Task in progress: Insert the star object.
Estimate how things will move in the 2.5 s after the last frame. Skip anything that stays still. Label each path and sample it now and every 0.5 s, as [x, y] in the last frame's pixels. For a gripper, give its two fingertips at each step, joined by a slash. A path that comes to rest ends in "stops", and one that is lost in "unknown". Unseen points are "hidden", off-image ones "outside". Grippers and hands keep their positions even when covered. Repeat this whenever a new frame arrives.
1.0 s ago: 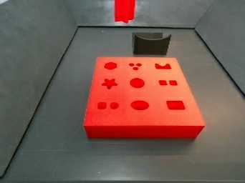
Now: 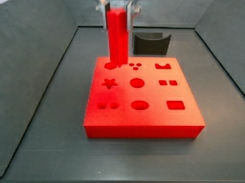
red star peg: [118, 37] [114, 49] [111, 60] [109, 67] [111, 74] [113, 78]
robot gripper: [106, 31]/[129, 32] [103, 42]/[125, 44] [100, 53]/[120, 57] [99, 60]/[119, 64] [101, 67]/[120, 72] [104, 73]/[121, 78]

